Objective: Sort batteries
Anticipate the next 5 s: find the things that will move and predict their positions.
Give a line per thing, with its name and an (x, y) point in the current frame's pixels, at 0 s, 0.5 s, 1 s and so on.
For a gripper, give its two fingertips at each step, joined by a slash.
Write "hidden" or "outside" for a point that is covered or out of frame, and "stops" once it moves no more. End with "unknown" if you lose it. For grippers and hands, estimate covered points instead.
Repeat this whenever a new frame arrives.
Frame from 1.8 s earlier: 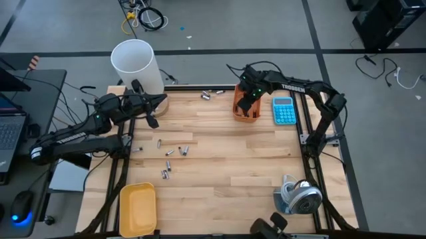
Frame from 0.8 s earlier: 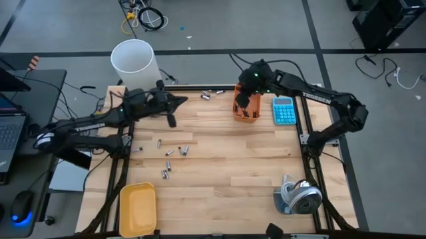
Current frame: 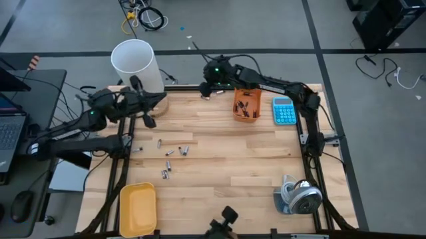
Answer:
robot's right gripper: (204, 78)/(204, 78) (203, 90)/(203, 90) (207, 86)/(207, 86) (208, 84)/(208, 84) (208, 89)/(208, 89) (212, 91)/(212, 91) (212, 90)/(212, 90) (211, 91)/(211, 91) (208, 91)/(208, 91) (212, 89)/(212, 89) (212, 95)/(212, 95)

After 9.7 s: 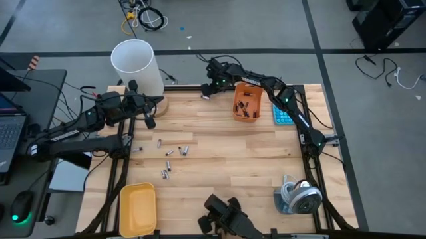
silver battery: (205, 98) (205, 98) (205, 98) (204, 98) (197, 104) (185, 111) (175, 117) (170, 120) (173, 118) (179, 114) (184, 111)
silver battery: hidden hidden hidden hidden (200, 101) (194, 107) (189, 110) stops

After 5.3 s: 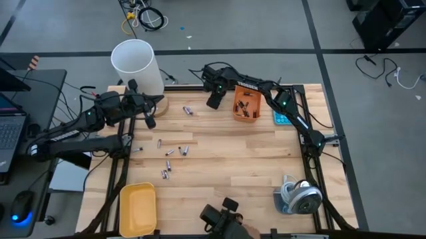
robot's right gripper: (215, 100)/(217, 96) (225, 106)/(228, 102) (217, 115)/(218, 110) (209, 107)/(210, 102) (219, 107)/(221, 101) (209, 90)/(213, 85) (212, 100)/(215, 96) (210, 99)/(214, 94) (213, 100)/(217, 95) (214, 102)/(217, 98) (207, 97)/(209, 91)

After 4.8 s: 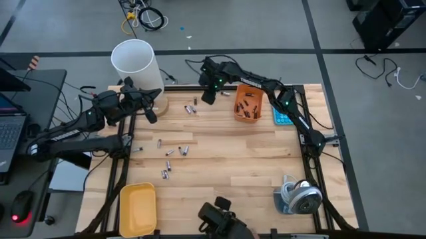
black and copper battery: (195, 101) (188, 102) (185, 103) (183, 102) (184, 102) hidden hidden hidden hidden hidden hidden
robot's left gripper: (162, 90)/(162, 90) (180, 103)/(180, 103) (184, 118)/(184, 118) (183, 120)/(183, 120) (187, 114)/(187, 114) (183, 105)/(183, 105) (180, 101)/(181, 102) (180, 100)/(182, 100) (179, 100)/(183, 100) stops
robot's right gripper: (206, 96)/(209, 91) (212, 93)/(213, 89) (222, 81)/(222, 76) (225, 83)/(225, 78) (225, 82)/(225, 77) (225, 82)/(225, 77) (225, 82)/(225, 77) (227, 81)/(227, 77) stops

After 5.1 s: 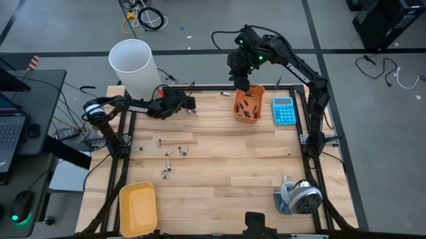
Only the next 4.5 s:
black and copper battery: hidden hidden hidden hidden hidden hidden hidden (212, 106) (209, 98) (209, 95)
robot's left gripper: (182, 99)/(186, 99) (183, 100)/(187, 100) (183, 104)/(187, 104) (184, 104)/(187, 104) (188, 106)/(189, 106) (191, 104)/(192, 104) (200, 103)/(200, 103) (209, 108)/(209, 109) (205, 99)/(205, 100) (205, 97)/(206, 98)
robot's right gripper: (229, 81)/(230, 76) (229, 81)/(230, 76) (229, 81)/(230, 76) (229, 81)/(230, 76) (230, 81)/(230, 76) (234, 78)/(234, 75) (233, 89)/(232, 86) (236, 108)/(234, 106) (226, 106)/(224, 104) (219, 100)/(218, 98)

